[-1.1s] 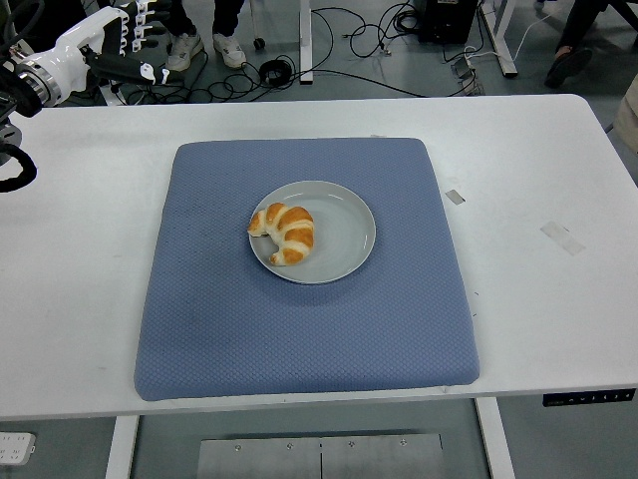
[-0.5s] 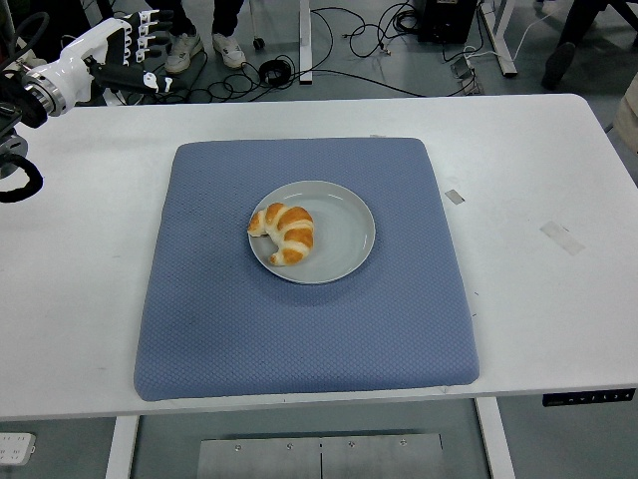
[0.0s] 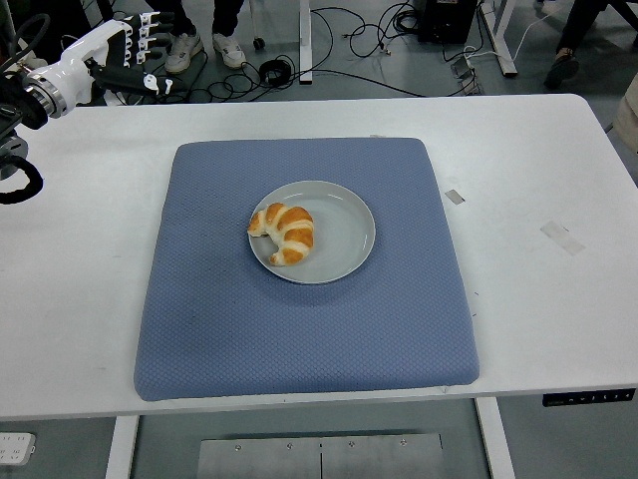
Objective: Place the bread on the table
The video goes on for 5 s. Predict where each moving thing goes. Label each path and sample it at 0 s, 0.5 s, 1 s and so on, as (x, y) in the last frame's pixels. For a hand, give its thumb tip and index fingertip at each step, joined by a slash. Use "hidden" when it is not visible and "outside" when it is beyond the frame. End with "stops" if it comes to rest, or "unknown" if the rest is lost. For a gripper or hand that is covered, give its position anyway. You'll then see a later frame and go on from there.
white and black robot hand: (186, 87)/(162, 55) (190, 88)/(167, 55) (196, 84)/(173, 50) (223, 82)/(211, 36) (264, 100)/(289, 30) (284, 142)/(339, 70) (279, 188)/(348, 129) (254, 217)/(319, 164) (257, 241)/(317, 189) (268, 248)/(321, 198) (280, 255)/(327, 213)

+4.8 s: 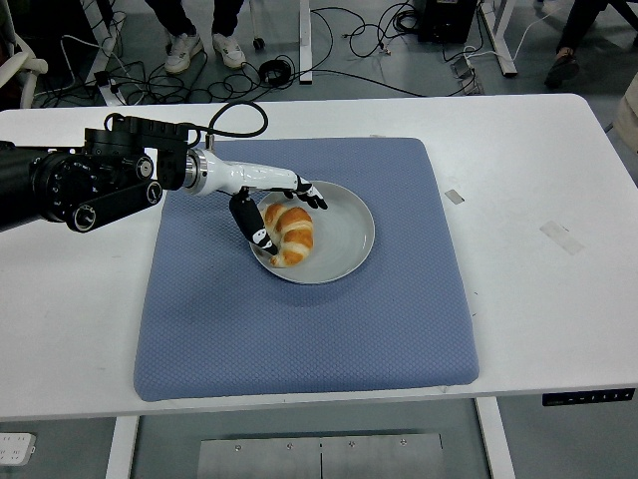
golden croissant: (284, 234) (288, 234) (284, 234) (276, 205) (242, 168) (211, 166) (205, 182) stops
white and black robot hand: (277, 253)/(327, 208) (283, 256)/(326, 220) (282, 249)/(315, 225) (277, 219)/(304, 198) (245, 182)/(268, 158) (215, 178)/(235, 154) (210, 193)/(228, 169) (211, 199)/(230, 172) (211, 195)/(233, 152) (214, 161)/(229, 109) (215, 116)/(218, 64)

